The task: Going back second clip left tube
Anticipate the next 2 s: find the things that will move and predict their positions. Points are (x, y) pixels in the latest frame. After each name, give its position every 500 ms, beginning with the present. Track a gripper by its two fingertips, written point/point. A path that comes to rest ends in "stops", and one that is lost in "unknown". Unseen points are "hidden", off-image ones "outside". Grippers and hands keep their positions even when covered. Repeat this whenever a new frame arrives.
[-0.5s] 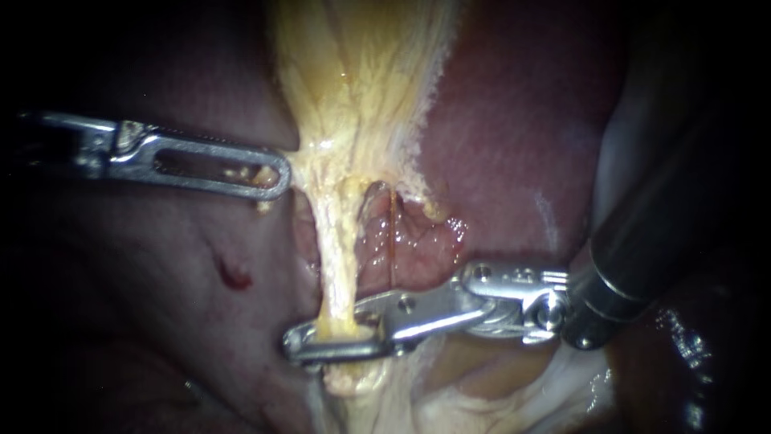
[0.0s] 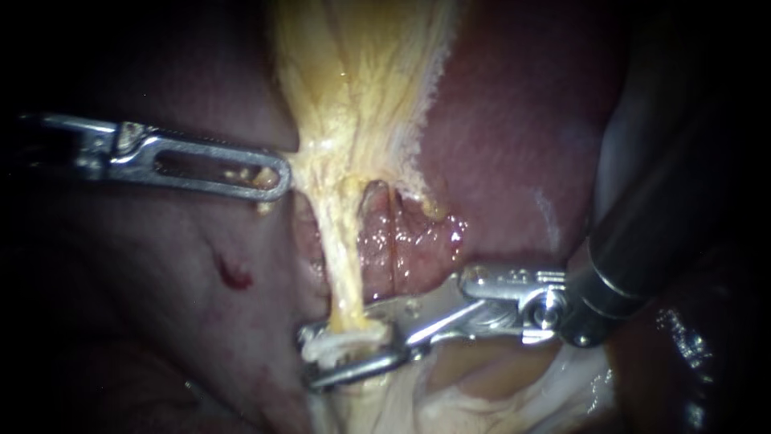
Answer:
white surgical clip: (343, 340) (339, 306) (339, 303) stops
left gripper: (290, 175)/(287, 181) (290, 176)/(287, 182) (290, 176)/(287, 182) (291, 176)/(288, 182) (310, 181)/(307, 187)
right gripper: (302, 330)/(308, 381) (302, 280)/(311, 350) (366, 265)/(365, 339) (425, 231)/(430, 309) (458, 210)/(464, 289)

